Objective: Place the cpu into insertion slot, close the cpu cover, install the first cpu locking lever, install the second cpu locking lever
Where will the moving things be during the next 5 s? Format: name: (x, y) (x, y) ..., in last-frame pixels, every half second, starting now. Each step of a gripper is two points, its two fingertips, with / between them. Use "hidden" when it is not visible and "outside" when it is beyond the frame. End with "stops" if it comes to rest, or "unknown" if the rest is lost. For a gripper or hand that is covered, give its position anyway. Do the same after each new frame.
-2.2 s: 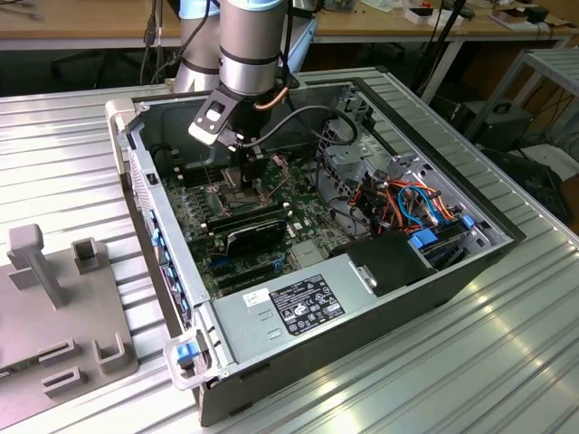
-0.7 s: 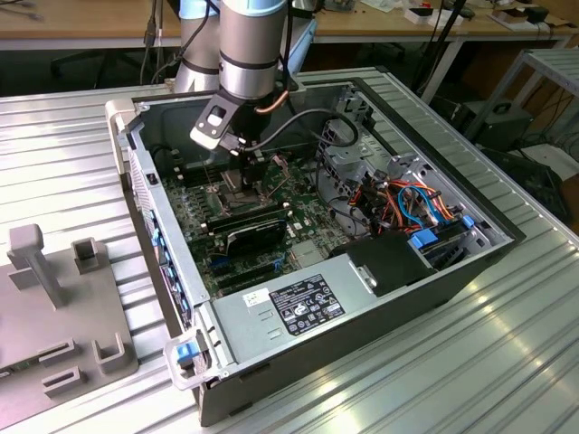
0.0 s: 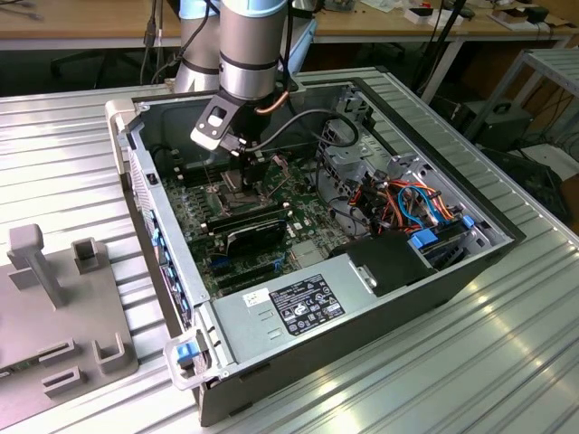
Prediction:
gripper: (247, 187)/(236, 170) (247, 187)/(236, 170) (246, 188)/(236, 171) (247, 191)/(237, 174) (248, 194)/(238, 176) (249, 196)/(238, 178) stops

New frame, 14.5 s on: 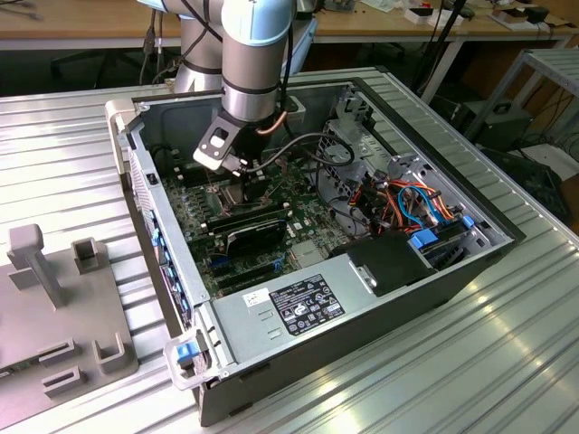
gripper: (248, 202)/(238, 184) (248, 202)/(238, 184) (249, 202)/(238, 183) (249, 202)/(237, 182) (249, 201)/(238, 181) (249, 201)/(237, 180) (249, 200)/(237, 180) (249, 198)/(238, 177) (250, 196)/(238, 176) (250, 194)/(238, 173) (246, 188)/(241, 179)

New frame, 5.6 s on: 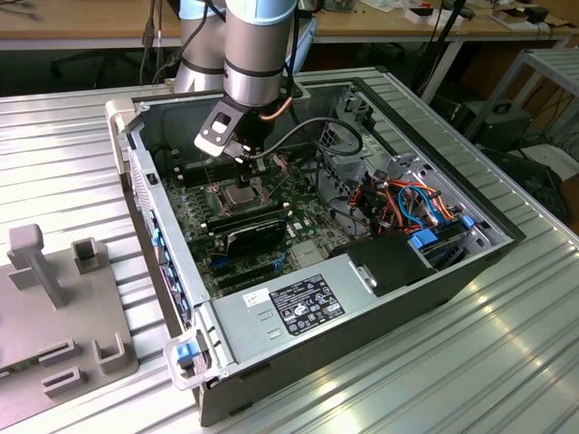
gripper: (244, 184)/(244, 184) (244, 184)/(244, 184) (244, 184)/(243, 184) (244, 184)/(243, 184) (244, 179)/(244, 179) (248, 173)/(248, 172) (259, 170)/(259, 170) (261, 166)/(261, 166) stops

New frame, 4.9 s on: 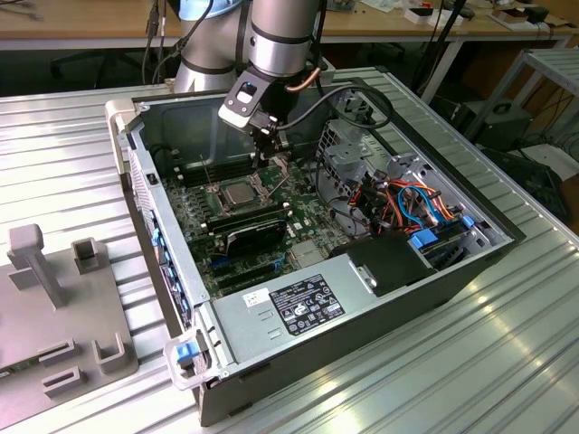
gripper: (262, 164)/(262, 164) (263, 164)/(262, 164) (270, 163)/(270, 162) (279, 161)/(279, 160) (289, 159)/(289, 158) (293, 158)/(292, 158) (293, 159)/(293, 159) (292, 163)/(292, 162) (287, 166)/(287, 165) stops

